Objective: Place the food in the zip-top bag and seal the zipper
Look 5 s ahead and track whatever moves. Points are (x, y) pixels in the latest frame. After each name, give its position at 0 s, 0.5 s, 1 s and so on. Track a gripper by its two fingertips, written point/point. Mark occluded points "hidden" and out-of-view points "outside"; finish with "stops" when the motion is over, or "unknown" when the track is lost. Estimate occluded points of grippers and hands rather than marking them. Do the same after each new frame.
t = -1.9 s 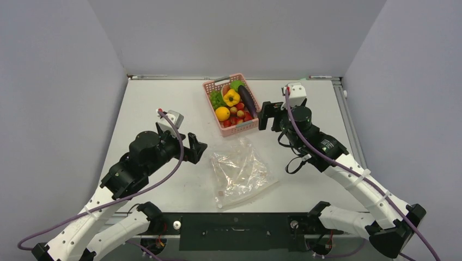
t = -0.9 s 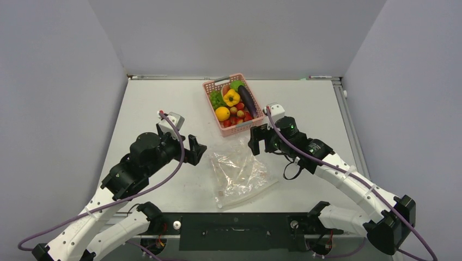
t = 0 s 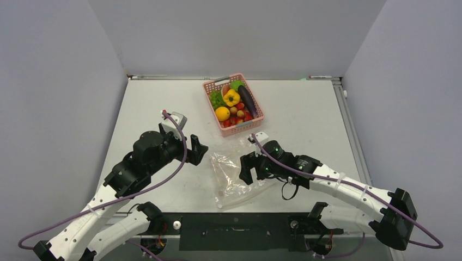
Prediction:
clear zip-top bag: (240, 174) (240, 174) (240, 174) (239, 173) (236, 172) (236, 172) (236, 171) (233, 169) (231, 167) (226, 163) (225, 158)
robot's left gripper: (187, 137)/(208, 147) (187, 138)/(208, 147) (187, 138)/(208, 148) (187, 138)/(208, 148) (187, 138)/(208, 148) (187, 138)/(208, 148) (188, 139)/(208, 148) (188, 139)/(208, 148) (189, 141)/(209, 150) (193, 150)/(212, 160) (197, 156)/(216, 168)
robot's right gripper: (240, 176)/(256, 167) (242, 185)/(259, 180) (247, 190)/(262, 190) (248, 187)/(262, 190) (244, 184)/(259, 188) (241, 185)/(254, 190) (241, 182)/(254, 188) (246, 173)/(253, 178) (247, 168)/(248, 168) (237, 158)/(239, 159) (228, 150)/(230, 150)

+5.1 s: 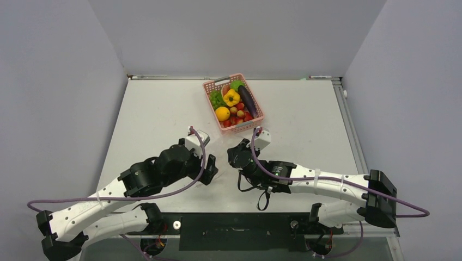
clear zip-top bag: (224, 157) (225, 156) (225, 155) (225, 155) (225, 155) (223, 154) (221, 153) (219, 153) (217, 153) (211, 153) (205, 154)
robot's left gripper: (199, 158)/(217, 169) (202, 158)/(219, 168) (207, 158)/(222, 166) (213, 157)/(222, 162) (219, 157)/(220, 158) (215, 156)/(216, 156) (209, 154)/(210, 155) (205, 153)/(206, 153) (202, 151)/(203, 152) (192, 148)/(193, 149) (183, 147)/(184, 148)
robot's right gripper: (228, 150)/(230, 151) (227, 148)/(229, 149) (226, 148)/(228, 149) (224, 148)/(226, 149) (223, 148)/(227, 149) (225, 145)/(233, 146) (221, 152)/(233, 153) (213, 162)/(225, 162) (218, 163)/(220, 163) (224, 158)/(226, 158) (218, 162)/(220, 162)

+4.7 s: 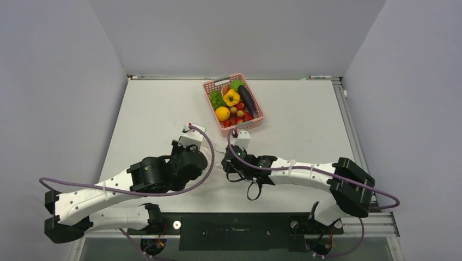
clear zip-top bag: (208, 154) (202, 154) (196, 152) (190, 152) (185, 151) (182, 151) stops
pink basket of toy food: (233, 105) (233, 105) (233, 105) (233, 105) (233, 105) (233, 105) (233, 105) (233, 105) (233, 105) (234, 105) (243, 112)
yellow bell pepper: (231, 97) (231, 97) (231, 97) (231, 97) (231, 97) (231, 97) (231, 97) (231, 97) (231, 97) (232, 97) (241, 105)
robot's left gripper: (186, 147)/(187, 147) (181, 146)/(182, 146) (176, 145)/(177, 146) (177, 144)/(178, 145) (175, 144)/(176, 144) stops
robot's right gripper: (223, 162)/(225, 162) (214, 158)/(216, 158) (206, 155)/(210, 154) (201, 148)/(214, 144) (214, 128)/(228, 124) (212, 112)/(226, 109) (208, 111)/(219, 107) (208, 113)/(218, 109) (209, 114)/(216, 112) (214, 113)/(216, 112) (220, 119)/(223, 119)

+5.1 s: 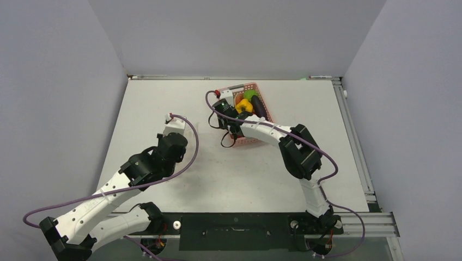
clear zip-top bag: (180, 151) (180, 151) (180, 151) (181, 151) (182, 151) (188, 151) (194, 149) stops
pink basket of toy food: (245, 115) (254, 127) (256, 134) stops
yellow bell pepper: (244, 107) (253, 120) (255, 127) (256, 127) (256, 128) (255, 128) (255, 128) hidden hidden hidden hidden
robot's left gripper: (172, 144)/(173, 144) (172, 144)/(173, 144) (172, 144)/(173, 144) (172, 144)/(173, 144) (174, 144)/(175, 145) (182, 144)/(183, 144) (191, 138)/(192, 138) stops
robot's right gripper: (223, 122)/(226, 122) (231, 132)/(233, 132) (232, 139)/(234, 139) (229, 138)/(236, 138) (226, 131)/(242, 131) (237, 120)/(260, 121) (246, 118)/(269, 119) (246, 124)/(267, 124) (245, 129)/(266, 128) stops

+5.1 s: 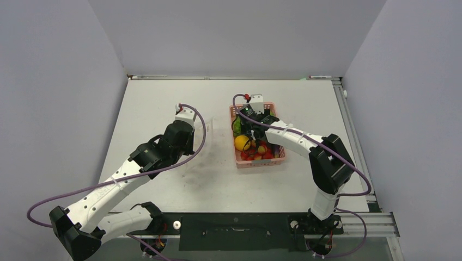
yellow bell pepper: hidden hidden (238, 123) (215, 133) (208, 138) (208, 148) (209, 150) (207, 150) (202, 151) (197, 151) (195, 152)
robot's right gripper: (249, 128)/(264, 127) (248, 119)/(264, 119) (233, 126)/(248, 122) (214, 138)/(226, 130) (206, 145)/(217, 136) (204, 152)/(216, 144) (206, 155)/(219, 147) (204, 154)/(217, 146) (196, 154)/(209, 146) (193, 155)/(211, 145) (197, 151)/(215, 140)

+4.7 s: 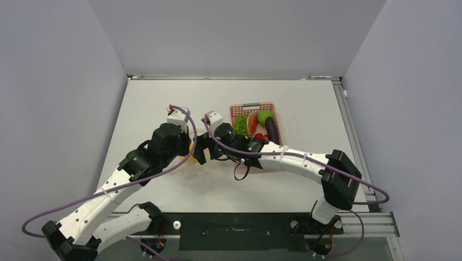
robot's right gripper: (194, 155)/(211, 145) (200, 146)/(219, 135) (225, 142)/(246, 134) (245, 142)/(266, 137) (250, 142)/(267, 138) (244, 141)/(259, 137) (239, 137)/(252, 134) (237, 140)/(249, 137) (240, 137)/(245, 136) (238, 137)/(250, 135) (237, 140)/(252, 137)

